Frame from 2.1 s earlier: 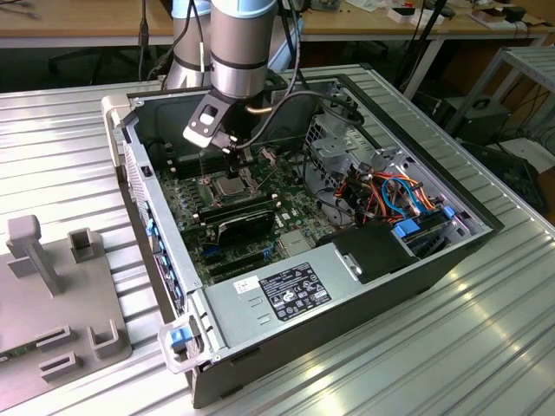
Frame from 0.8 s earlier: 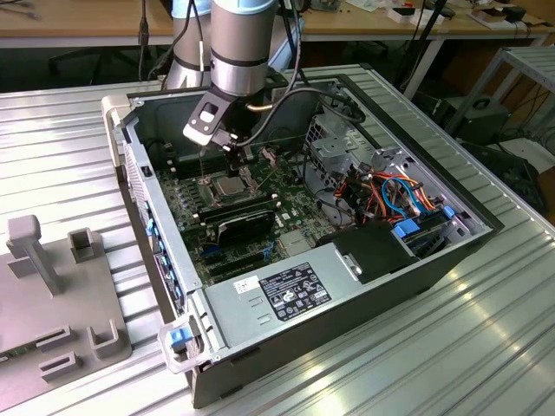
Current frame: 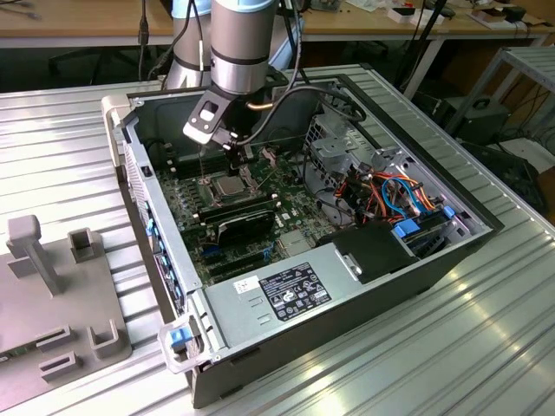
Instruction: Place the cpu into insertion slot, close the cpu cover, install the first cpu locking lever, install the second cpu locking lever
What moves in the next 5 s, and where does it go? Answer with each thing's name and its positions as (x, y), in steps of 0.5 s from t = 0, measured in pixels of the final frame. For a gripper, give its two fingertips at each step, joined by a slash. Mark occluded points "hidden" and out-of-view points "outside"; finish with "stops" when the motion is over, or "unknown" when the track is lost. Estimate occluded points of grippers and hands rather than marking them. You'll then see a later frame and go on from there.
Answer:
gripper: (233, 173)/(233, 173) (233, 172)/(233, 172) (233, 169)/(233, 169) (243, 167)/(242, 167) (244, 164)/(244, 164) (244, 162)/(244, 162) (244, 162)/(244, 161) (244, 161)/(244, 161) (250, 160)/(250, 160) (255, 157)/(255, 157) (257, 153)/(257, 153)

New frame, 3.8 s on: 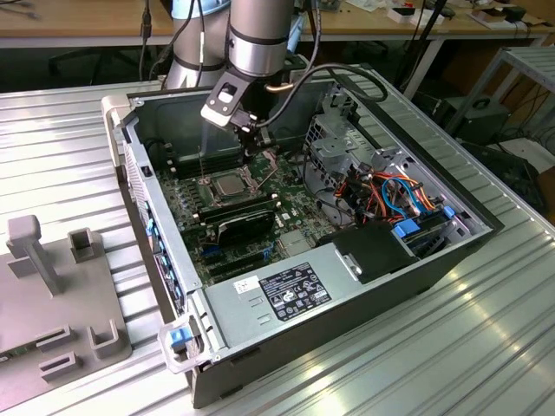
gripper: (246, 161)/(246, 161) (255, 159)/(255, 159) (256, 153)/(256, 153) (262, 152)/(262, 152) (273, 150)/(273, 149) (281, 148)/(281, 148) (280, 152)/(280, 152) (279, 155)/(279, 155) (277, 156)/(277, 156) (276, 156)/(275, 156) (273, 157)/(272, 157)

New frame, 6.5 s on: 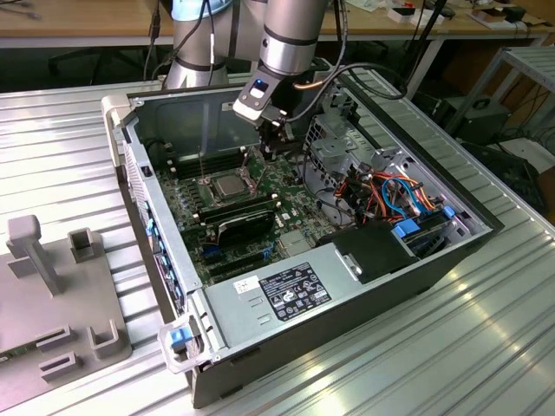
metal cpu cover frame: (254, 166) (253, 166) (253, 166) (251, 166) (249, 166) (239, 175) (230, 184) stops
gripper: (265, 157)/(265, 157) (265, 157)/(265, 157) (265, 157)/(264, 157) (262, 159)/(262, 158) (258, 160)/(258, 160) (255, 160)/(255, 160) (253, 161)/(253, 161) (253, 161)/(253, 161) (252, 161)/(252, 161) (243, 163)/(243, 163) (240, 163)/(240, 163)

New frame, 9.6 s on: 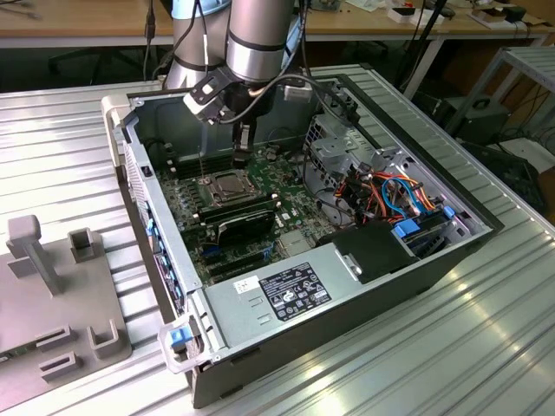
gripper: (239, 166)/(239, 166) (238, 167)/(238, 166) (238, 168)/(238, 168) (237, 168)/(238, 168) (233, 169)/(233, 169) (226, 170)/(226, 170) (225, 170)/(225, 170) (224, 171)/(224, 170) (222, 167)/(222, 167) stops

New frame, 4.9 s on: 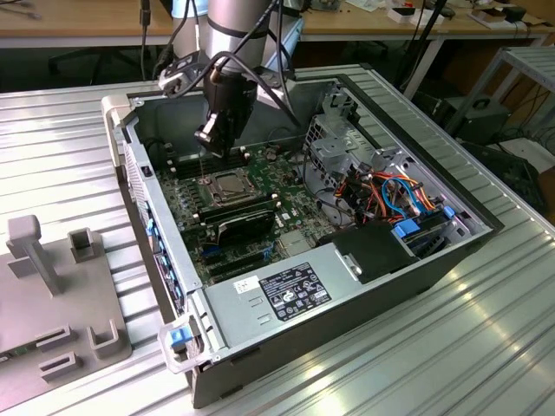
gripper: (221, 164)/(221, 163) (214, 165)/(214, 165) (208, 166)/(208, 166) (205, 167)/(205, 167) (201, 167)/(201, 167) (198, 165)/(198, 164) (197, 164)/(198, 164) (197, 164)/(197, 164) (196, 164)/(196, 163) (194, 162)/(194, 162) (193, 159)/(193, 159)

